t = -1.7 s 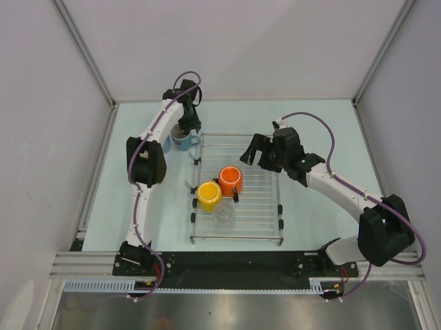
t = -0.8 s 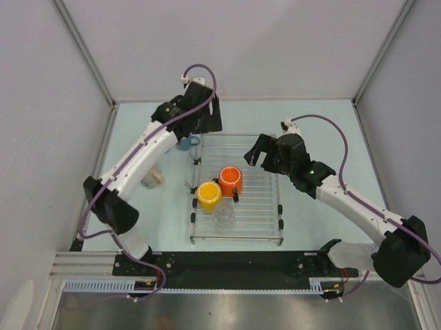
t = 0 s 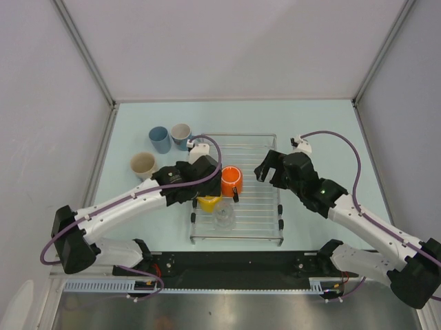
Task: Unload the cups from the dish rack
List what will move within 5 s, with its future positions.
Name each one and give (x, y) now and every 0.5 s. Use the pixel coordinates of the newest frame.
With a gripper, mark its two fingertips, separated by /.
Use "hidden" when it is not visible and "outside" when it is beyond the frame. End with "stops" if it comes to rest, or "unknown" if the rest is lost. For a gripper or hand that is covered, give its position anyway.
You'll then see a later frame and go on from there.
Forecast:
yellow mug: (209, 196) (209, 196) (209, 196) (209, 196) (210, 194) (215, 177) (221, 162) (232, 157) (236, 160) stops
robot's left gripper: (191, 185)/(216, 186) (196, 188)/(220, 189) (199, 193)/(223, 195) (201, 192)/(223, 193) (199, 190)/(222, 194) (201, 172)/(225, 176) (208, 159)/(229, 163) (219, 158)/(230, 156) (228, 158)/(233, 158) (231, 161)/(234, 161) (233, 163)/(236, 163)
robot's right gripper: (256, 170)/(278, 175) (256, 170)/(277, 176) (256, 172)/(278, 178) (257, 173)/(278, 179) (257, 174)/(278, 179) (260, 172)/(282, 177) (267, 155)/(287, 163) (261, 159)/(272, 162) (259, 158)/(262, 158) (242, 158)/(245, 159) (238, 155)/(238, 155)

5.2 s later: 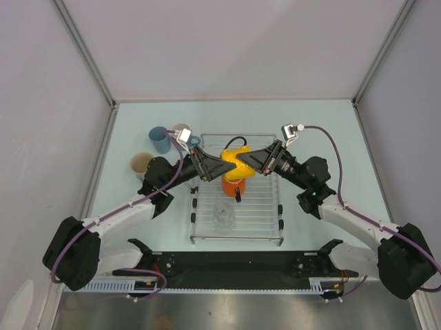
yellow mug: (237, 162) (241, 166) (251, 165) (272, 148) (314, 143) (320, 149) (325, 156) stops
robot's left gripper: (233, 163)/(236, 164) (234, 165)/(238, 167) (233, 162)/(238, 162) (221, 155)/(230, 152) (202, 159)/(216, 155) (199, 174)/(215, 168) (197, 179)/(214, 172) (197, 180)/(215, 173) (197, 179)/(214, 172) (196, 177)/(213, 173) (208, 169)/(232, 169)
robot's right gripper: (237, 156)/(237, 156) (240, 159)/(240, 159) (249, 162)/(249, 162) (267, 145)/(268, 145) (311, 129)/(313, 130) (316, 138)/(318, 139) (321, 148)/(322, 149) (320, 149)/(321, 150) (316, 150)/(320, 153) (307, 126)/(322, 137) (285, 133)/(306, 144)

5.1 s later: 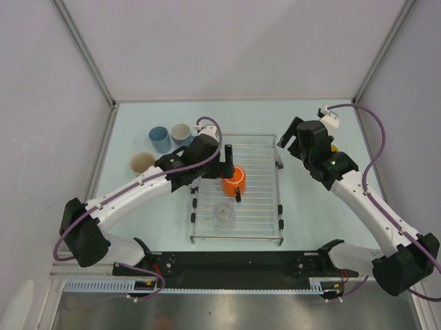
orange mug: (234, 181) (236, 181) (236, 181) (236, 181) (236, 181) (236, 181) (236, 181) (238, 170) (238, 166) (247, 165) (249, 168)
robot's left gripper: (209, 169)/(233, 170) (218, 172)/(242, 175) (221, 171)/(245, 174) (224, 172)/(248, 175) (225, 176)/(248, 180) (227, 177)/(248, 181) (226, 177)/(248, 181) (227, 163)/(250, 167) (224, 163)/(240, 164) (241, 159)/(247, 163) (243, 162)/(247, 166)
robot's right gripper: (284, 137)/(304, 148) (276, 150)/(298, 159) (274, 152)/(296, 160) (275, 153)/(297, 161) (275, 154)/(297, 162) (275, 156)/(297, 164) (276, 157)/(298, 165) (283, 155)/(304, 163) (286, 151)/(305, 159) (270, 157)/(281, 163) (264, 155)/(271, 157)

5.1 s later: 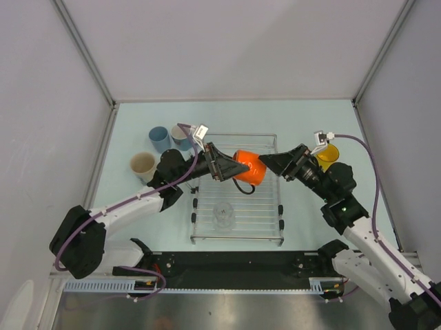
orange mug: (249, 168) (252, 170) (255, 171) (258, 173) (267, 173) (296, 170) (329, 174) (329, 184) (329, 189) stops
robot's left gripper: (244, 163)/(248, 166) (248, 166)/(252, 170) (251, 169)/(253, 174) (253, 170)/(256, 175) (242, 161)/(249, 162) (227, 158)/(239, 155) (216, 165)/(230, 160) (214, 171)/(228, 165) (211, 174)/(227, 168) stops
robot's right gripper: (259, 156)/(265, 159) (250, 158)/(252, 158) (250, 161)/(251, 161) (254, 163)/(255, 163) (259, 165)/(260, 165) (296, 147)/(299, 149) (327, 160)/(330, 162) (327, 171)/(329, 173) (325, 177)/(327, 178) stops

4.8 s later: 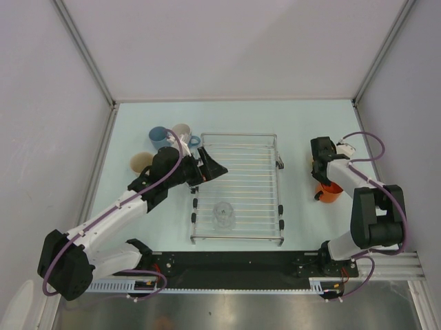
clear glass cup: (223, 215) (223, 215) (223, 215) (223, 215) (223, 215) (223, 215) (223, 215) hidden (232, 179) (236, 170) (242, 171)
robot's left gripper: (210, 175)/(226, 170) (210, 175)/(226, 170) (202, 177)/(222, 175) (204, 190)/(228, 195) (208, 201)/(233, 208) (210, 206)/(235, 213) (216, 208)/(234, 213) (215, 205)/(233, 211) (217, 170)/(235, 175) (213, 156)/(223, 157) (236, 163)/(239, 167)
robot's right gripper: (323, 179)/(325, 181) (321, 163)/(327, 167) (295, 148)/(316, 159) (276, 158)/(299, 166) (273, 164)/(296, 172) (273, 165)/(296, 172) (273, 165)/(295, 172) (274, 166)/(296, 173) (272, 166)/(293, 173) (263, 164)/(281, 168) (251, 162)/(264, 162)

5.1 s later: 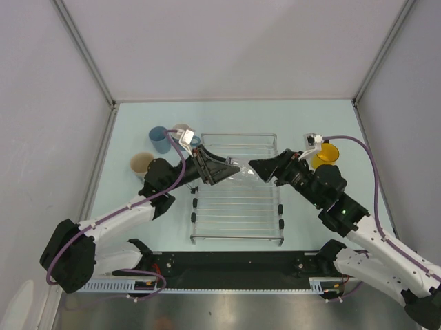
clear glass cup: (243, 171) (241, 170) (243, 173) (239, 167) (238, 162) (237, 165) (240, 166) (257, 150) (277, 120) (288, 104) (294, 120)
robot's left gripper: (237, 163)/(239, 167) (235, 162)/(237, 166) (236, 166)/(239, 170) (229, 160)/(236, 163) (228, 156)/(235, 159) (229, 162)/(234, 165) (232, 160)/(234, 163) (226, 153)/(235, 153) (208, 163)/(224, 155) (194, 176)/(212, 166) (198, 187)/(216, 177)
robot's right gripper: (250, 161)/(261, 161) (249, 153)/(254, 153) (246, 160)/(256, 160) (246, 167)/(256, 166) (243, 168)/(254, 167) (239, 167)/(243, 166) (241, 165)/(241, 165) (256, 166)/(257, 166) (274, 110)/(275, 111) (287, 96)/(287, 96) (289, 116)/(289, 116)

